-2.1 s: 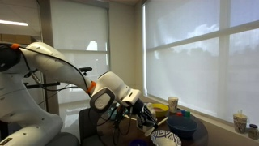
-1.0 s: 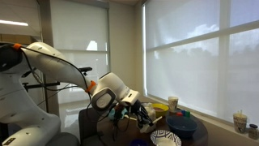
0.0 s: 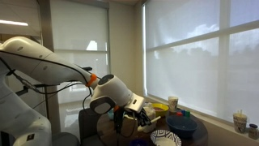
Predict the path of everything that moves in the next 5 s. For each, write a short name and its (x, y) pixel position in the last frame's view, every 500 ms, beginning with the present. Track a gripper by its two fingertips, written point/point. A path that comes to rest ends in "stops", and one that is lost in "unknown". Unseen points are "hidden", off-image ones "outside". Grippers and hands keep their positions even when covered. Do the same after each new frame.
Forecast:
white plastic spoon: (149, 124) (149, 124) (149, 126) (149, 125) (149, 127) (149, 128) (149, 133) (148, 137) (149, 137) (149, 136) (149, 134)
gripper: (150, 124)/(149, 122) (150, 124)/(149, 122) (151, 126)/(150, 124) (150, 125)/(149, 123) (150, 127)/(149, 125) (150, 130)/(149, 127) (150, 133)/(149, 130) (151, 136)/(150, 133) (151, 136)/(151, 134) (151, 135)/(150, 133) (150, 134)/(149, 131)

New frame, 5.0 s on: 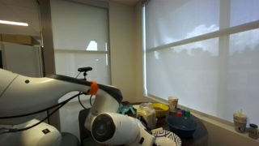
white plastic spoon: (149, 134) (146, 134) (146, 130) (140, 129) (131, 131) (124, 131) (124, 132) (127, 134) (129, 135) stops
gripper: (150, 134)/(149, 131) (148, 132)/(147, 129) (147, 129)/(146, 127) (141, 130)/(140, 128) (133, 131)/(132, 129) (126, 132)/(126, 130) (126, 133)/(125, 131) (129, 134)/(129, 133) (134, 131)/(134, 124) (133, 118)/(132, 109) (132, 106)/(131, 99)

